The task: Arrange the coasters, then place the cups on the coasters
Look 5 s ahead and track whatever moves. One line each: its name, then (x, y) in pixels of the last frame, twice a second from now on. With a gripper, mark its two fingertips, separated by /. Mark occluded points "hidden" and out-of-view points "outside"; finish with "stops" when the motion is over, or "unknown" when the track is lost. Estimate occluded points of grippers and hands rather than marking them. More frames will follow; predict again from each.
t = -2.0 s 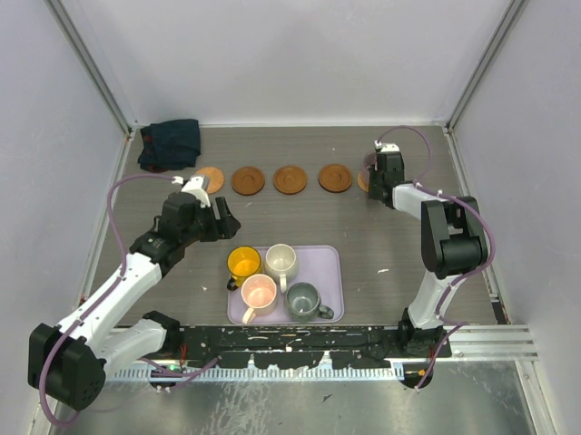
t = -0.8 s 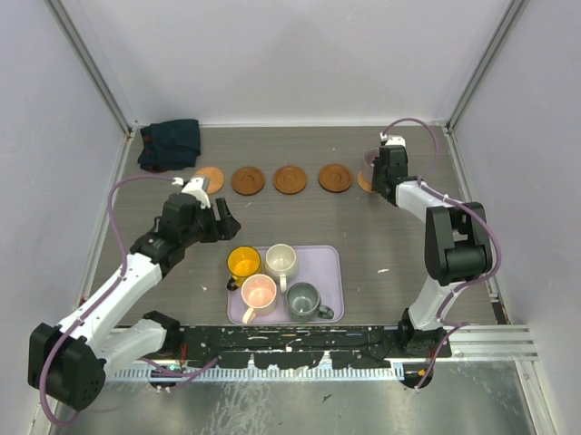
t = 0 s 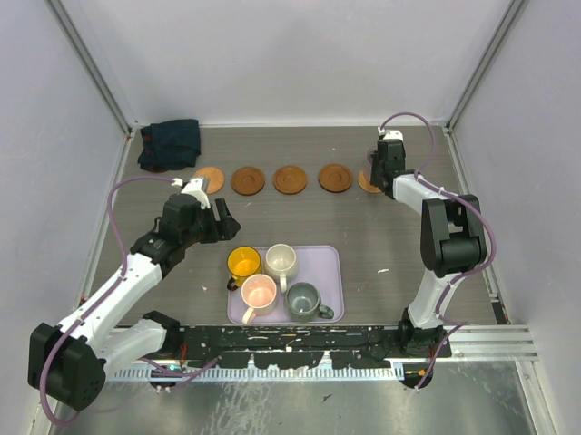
robot's left gripper: (218, 227)/(239, 225) (218, 228)/(238, 226) (216, 228)/(237, 226) (216, 228)/(237, 226) (216, 228)/(237, 226) (216, 228)/(237, 226) (216, 229)/(237, 227) (216, 230)/(237, 228) (216, 230)/(237, 228) (212, 230)/(237, 228) (217, 252)/(242, 252)
robot's right gripper: (379, 178)/(384, 178) (378, 177)/(383, 177) (378, 174)/(383, 174) (377, 178)/(382, 178) (377, 178)/(382, 178) (377, 181)/(382, 181) (376, 183)/(381, 183) (377, 184)/(382, 184) (373, 185)/(386, 186) (370, 186)/(396, 188) (354, 194)/(381, 196)

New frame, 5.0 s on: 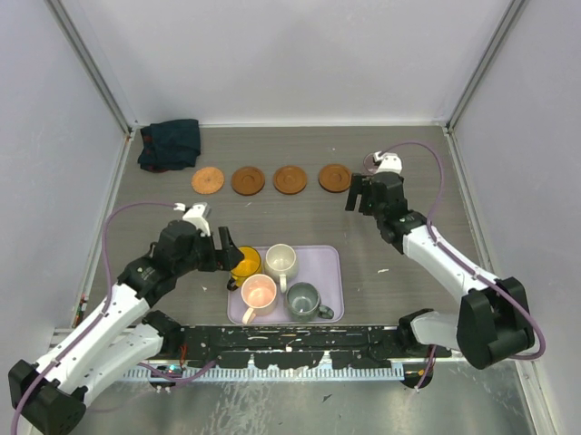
robot's left gripper: (218, 255)/(243, 255) (222, 271)/(247, 272) (219, 276)/(242, 276) (226, 273)/(242, 273) (224, 280)/(243, 281) (224, 280)/(243, 281) (233, 277)/(242, 278) (237, 279)/(245, 279) (240, 278)/(247, 279) (242, 279)/(248, 279) (238, 278)/(242, 279)
robot's right gripper: (350, 196)/(378, 198) (336, 210)/(363, 209) (331, 213)/(358, 212) (324, 221)/(351, 219) (309, 238)/(336, 231) (294, 252)/(321, 243) (280, 265)/(307, 255) (278, 275)/(305, 265) (279, 282)/(300, 273) (285, 279)/(290, 277) (289, 276)/(295, 273)

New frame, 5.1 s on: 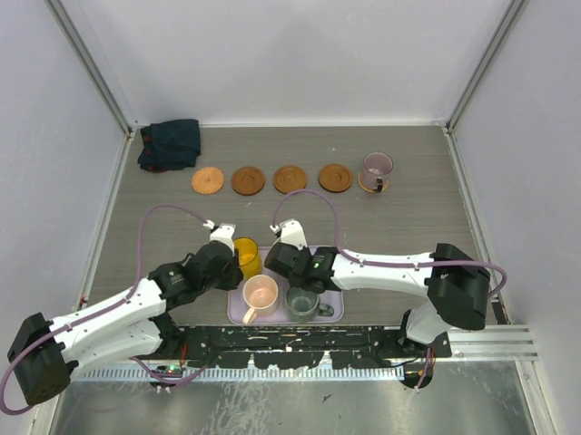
yellow mug: (246, 256) (244, 244) (258, 222) (268, 190) (280, 179) (287, 173) stops
white mug: hidden hidden (333, 188) (336, 172) (336, 169) stops
robot's left gripper: (237, 274)/(241, 275) (236, 261)/(240, 262) (246, 237)/(250, 239) (258, 203)/(262, 203) (275, 192)/(279, 192) (280, 186)/(284, 187) stops
robot's right gripper: (294, 272)/(299, 270) (303, 253)/(309, 250) (333, 204)/(339, 203) (337, 187)/(343, 186) (338, 185)/(343, 184) (334, 181)/(339, 180) stops

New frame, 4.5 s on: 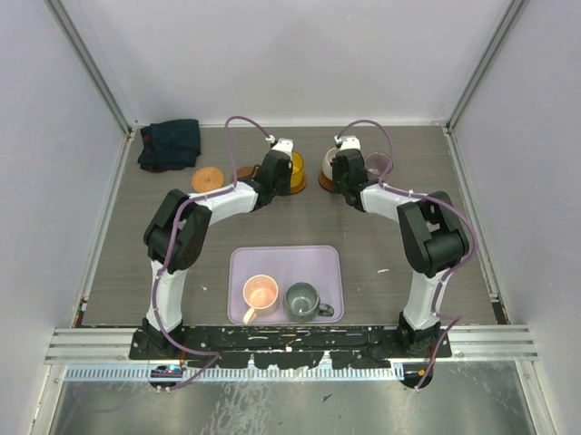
robot's left gripper: (283, 182)/(287, 183) (282, 183)/(286, 184) (283, 184)/(287, 185) (284, 185)/(289, 185) (283, 182)/(291, 184) (280, 176)/(293, 177) (280, 176)/(293, 177) (279, 177)/(292, 179) (273, 178)/(289, 179) (248, 190)/(269, 192) (233, 244)/(245, 247)
robot's right gripper: (337, 180)/(342, 180) (337, 180)/(342, 180) (336, 182)/(341, 181) (335, 180)/(340, 180) (335, 185)/(340, 184) (334, 184)/(340, 184) (332, 182)/(340, 181) (331, 180)/(342, 180) (329, 179)/(352, 179) (329, 196)/(353, 193) (315, 247)/(337, 235)

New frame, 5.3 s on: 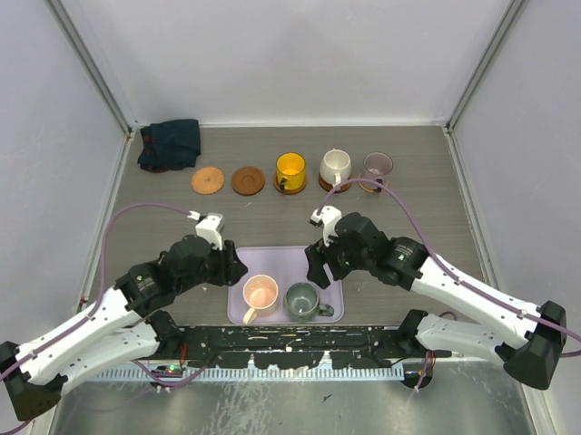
pink mug: (260, 295) (260, 295) (260, 295) (262, 294) (263, 292) (263, 287) (263, 284) (263, 281) (261, 276) (261, 275) (257, 265)
grey-green mug: (304, 302) (304, 302) (304, 302) (303, 302) (301, 300) (300, 296) (300, 294) (300, 293) (300, 290) (301, 286) (302, 272)
robot's left gripper: (234, 265)/(247, 268) (239, 289)/(255, 295) (238, 307)/(256, 314) (239, 307)/(257, 314) (245, 305)/(263, 312) (244, 299)/(260, 305) (245, 297)/(261, 303) (245, 294)/(259, 299) (254, 294)/(260, 297) (254, 293)/(259, 294) (250, 280)/(254, 282)
robot's right gripper: (308, 276)/(327, 260) (311, 300)/(328, 281) (316, 312)/(335, 295) (312, 315)/(332, 298) (311, 317)/(328, 303) (311, 318)/(319, 311) (310, 319)/(320, 310) (309, 318)/(319, 310) (311, 314)/(316, 310) (314, 309)/(319, 305) (314, 294)/(319, 291)

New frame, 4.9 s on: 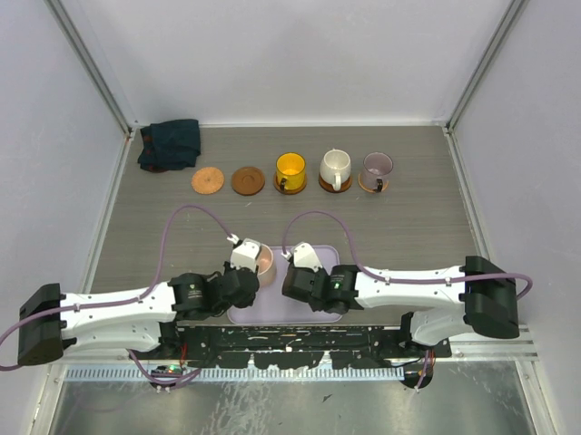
pink mug: (258, 266) (249, 257) (231, 237) (219, 241) (218, 238) (233, 252) (255, 265) (259, 279) (250, 278) (242, 275) (239, 274)
grey-green mug: (301, 274) (304, 261) (278, 240) (274, 207) hidden (257, 170) hidden (249, 169) (249, 173) stops
robot's left gripper: (251, 282)/(255, 284) (243, 276)/(247, 278) (224, 254)/(230, 254) (203, 236)/(209, 235) (207, 225)/(212, 225) (223, 243)/(227, 243) (245, 254)/(249, 255) (235, 276)/(244, 279) (225, 277)/(239, 279) stops
robot's right gripper: (314, 296)/(320, 293) (313, 284)/(319, 282) (290, 259)/(296, 255) (278, 220)/(284, 218) (272, 211)/(278, 208) (265, 193)/(271, 190) (266, 184)/(271, 181) (255, 182)/(261, 179) (258, 190)/(263, 187) (254, 190)/(259, 187) (252, 189)/(257, 187)

